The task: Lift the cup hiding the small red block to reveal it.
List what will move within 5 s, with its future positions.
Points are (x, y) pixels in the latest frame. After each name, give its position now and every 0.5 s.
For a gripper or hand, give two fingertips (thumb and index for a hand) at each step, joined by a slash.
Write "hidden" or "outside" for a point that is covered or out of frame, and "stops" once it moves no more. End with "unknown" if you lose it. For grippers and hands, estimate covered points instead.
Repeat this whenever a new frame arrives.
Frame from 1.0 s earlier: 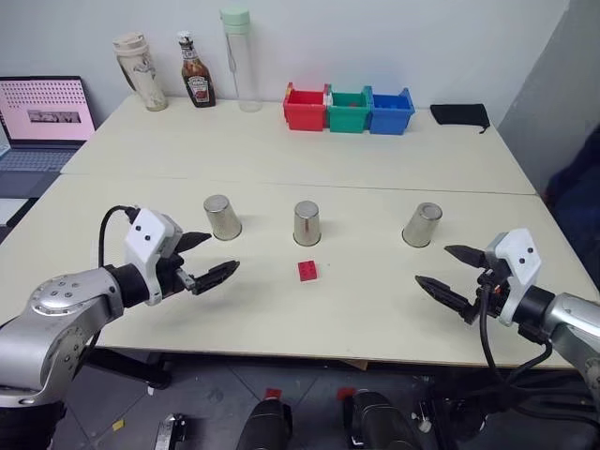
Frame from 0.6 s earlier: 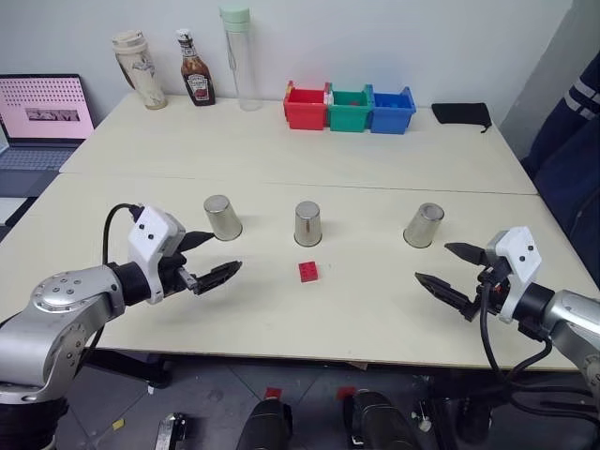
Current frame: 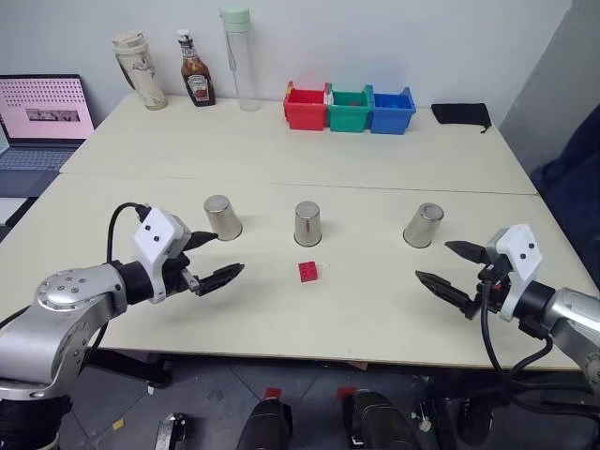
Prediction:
steel cup: (307, 224) (307, 224) (307, 224) (307, 257) (312, 225) (367, 206) (420, 231) stops
steel cup: (423, 226) (423, 226) (423, 226) (423, 226) (423, 226) (346, 231) (308, 220) stops
left gripper: (218, 234)/(245, 265) (219, 232)/(245, 262) (221, 233)/(247, 262) (223, 227)/(248, 256) (223, 227)/(249, 254) (228, 226)/(253, 253) (232, 231)/(258, 259) (237, 228)/(261, 258) (287, 228)/(305, 271) (348, 239)/(363, 281) (348, 234)/(363, 277)
right gripper: (444, 244)/(415, 272) (445, 237)/(414, 264) (445, 237)/(414, 264) (443, 231)/(412, 258) (441, 232)/(410, 257) (438, 227)/(407, 253) (437, 225)/(405, 248) (437, 231)/(406, 255) (459, 246)/(424, 264) (434, 226)/(402, 237) (430, 220)/(403, 227)
hand on the right: outside outside (348, 195)/(305, 172) (322, 262)/(290, 262) (326, 234)/(296, 233) (377, 217)/(350, 205) (436, 225)/(399, 223) (463, 222)/(412, 207) outside outside outside
hand on the left: outside outside outside outside (484, 233)/(464, 255) (360, 231)/(334, 241) (321, 223)/(293, 233) (376, 261)/(350, 277) outside outside outside

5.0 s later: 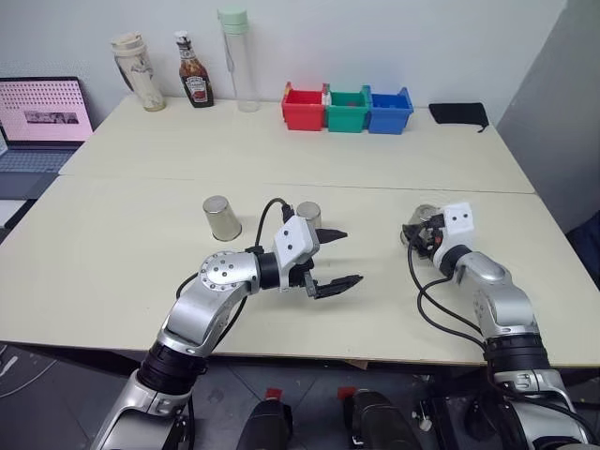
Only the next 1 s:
steel cup: (419, 228) (462, 202) (462, 243)
right gripper: (430, 220)/(403, 227) (471, 194)/(442, 200) (466, 235)/(436, 243)

